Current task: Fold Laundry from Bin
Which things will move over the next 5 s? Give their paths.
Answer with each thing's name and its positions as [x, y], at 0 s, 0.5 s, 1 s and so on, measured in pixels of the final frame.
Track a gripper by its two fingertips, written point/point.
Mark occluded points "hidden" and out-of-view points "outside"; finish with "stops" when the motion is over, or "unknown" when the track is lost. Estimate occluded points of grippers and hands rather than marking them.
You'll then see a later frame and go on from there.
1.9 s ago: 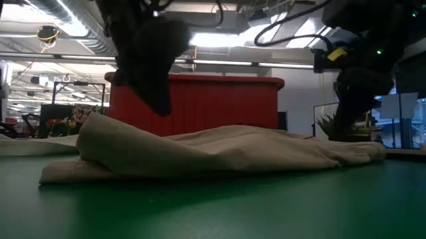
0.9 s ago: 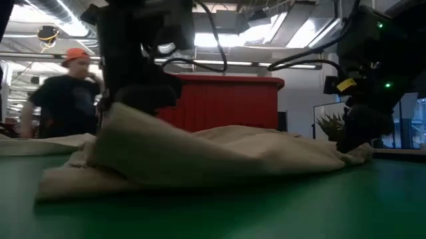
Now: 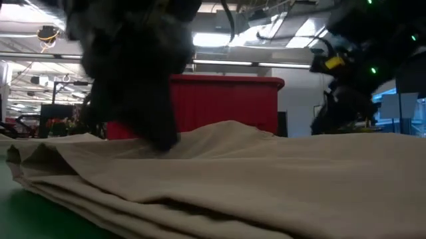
beige pants: [250, 185] [250, 185] [250, 185] [251, 186] [283, 183] [317, 172] stops
left gripper: [166, 150]/[85, 131] [209, 106]/[134, 96] [186, 147]/[118, 118] [177, 162]/[130, 140] [200, 173]/[146, 153] [249, 144]/[165, 137] [263, 99]/[181, 107] [273, 70]/[196, 89] [284, 42]/[210, 72] [261, 46]/[203, 63] [183, 129]/[213, 116]
right gripper: [313, 134]/[319, 133] [271, 102]/[276, 104] [265, 136]/[283, 137] [260, 140]/[273, 141] [245, 126]/[253, 127] [243, 90]/[248, 90] [253, 65]/[258, 65] outside outside outside outside

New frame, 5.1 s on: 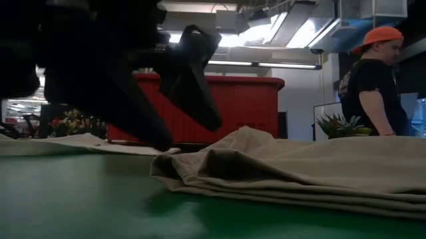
beige pants: [317, 171] [317, 171] [317, 171] [318, 171] [319, 171] [319, 171] [303, 125] [286, 80] [299, 84] [305, 90] [300, 101]
left gripper: [166, 149]/[216, 129] [176, 166]/[224, 141] [179, 181]/[230, 153] [179, 184]/[222, 158] [177, 184]/[211, 162] [176, 185]/[199, 166] outside outside outside outside [243, 51]/[238, 49]

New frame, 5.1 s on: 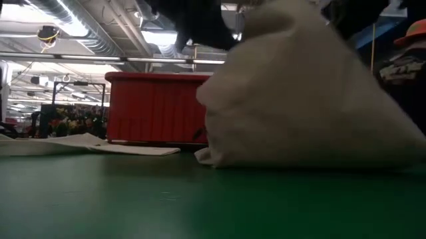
beige pants: [300, 103] [286, 126] [277, 132] [273, 135] [273, 136] [273, 136] [274, 138] [276, 141] [282, 143] [290, 144] [296, 145]
left gripper: [243, 51]/[238, 49] [224, 92]/[218, 91] [213, 110]/[208, 109] [212, 113]/[196, 106] [223, 95]/[187, 86] [237, 92]/[187, 83] [239, 125]/[191, 111] [237, 143]/[197, 133] [237, 131]/[195, 124] [239, 112]/[191, 107] [238, 98]/[189, 94]
right gripper: [335, 41]/[341, 43] [305, 92]/[310, 94] [296, 108]/[301, 110] [293, 114]/[299, 114] [295, 108]/[301, 107] [301, 110]/[310, 112] [315, 129]/[329, 135] [333, 143]/[352, 153] [327, 136]/[344, 144] [315, 123]/[329, 129] [304, 114]/[316, 116]

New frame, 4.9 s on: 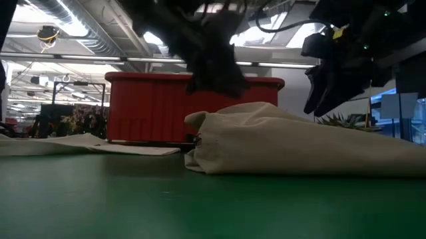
beige pants: [296, 145] [296, 145] [296, 145] [291, 146] [276, 146] [258, 146] [256, 146] [253, 146] [248, 146] [243, 146] [240, 146]
left gripper: [240, 97]/[188, 93] [231, 104]/[190, 98] [221, 117]/[195, 110] [214, 124]/[198, 119] [209, 131]/[200, 127] [200, 138]/[193, 135] [207, 124]/[190, 116] [210, 120]/[188, 109] [206, 130]/[189, 121] [201, 138]/[188, 132] [195, 137]/[185, 133]
right gripper: [306, 113]/[317, 116] [298, 116]/[310, 118] [306, 124]/[320, 126] [312, 134]/[325, 136] [317, 142]/[326, 144] [324, 151]/[331, 153] stops

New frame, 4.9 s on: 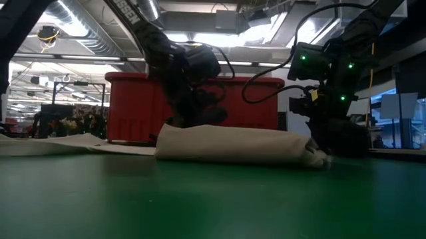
beige pants: [238, 145] [250, 146] [250, 146] [249, 147] [248, 149] [252, 148] stops
left gripper: [193, 138]/[185, 135] [201, 131]/[184, 123] [207, 105]/[177, 92] [213, 105]/[177, 92] [204, 138]/[187, 132] [207, 127]/[185, 121] [207, 88]/[169, 80] [209, 68]/[164, 60] [211, 46]/[169, 42] [195, 40]/[162, 37] [196, 72]/[170, 70]
right gripper: [324, 151]/[330, 153] [321, 150]/[329, 152] [303, 133]/[312, 134] [293, 127]/[299, 130] [316, 148]/[333, 150] [322, 151]/[338, 154] [304, 145]/[316, 146] [290, 141]/[297, 142] [281, 129]/[286, 130] [275, 114]/[279, 116] [274, 111]/[278, 114]

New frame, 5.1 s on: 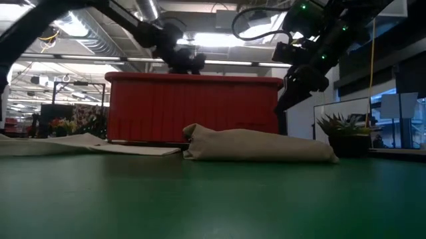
left gripper: [198, 80]/[173, 78] [215, 84]/[190, 82] [211, 99]/[185, 97] [204, 110]/[184, 108] [202, 113]/[186, 111] [201, 112]/[188, 111] [199, 112]/[191, 110] [202, 106]/[197, 105] [211, 93]/[206, 92] [220, 80]/[215, 78] [225, 78]/[220, 76]
right gripper: [274, 111]/[278, 114] [274, 111]/[278, 114] [274, 111]/[278, 114] [274, 111]/[278, 114] [274, 111]/[278, 114] [274, 111]/[278, 114] [274, 111]/[278, 114] [274, 110]/[278, 112] [274, 107]/[278, 109] [274, 104]/[277, 106] [261, 58]/[264, 60]

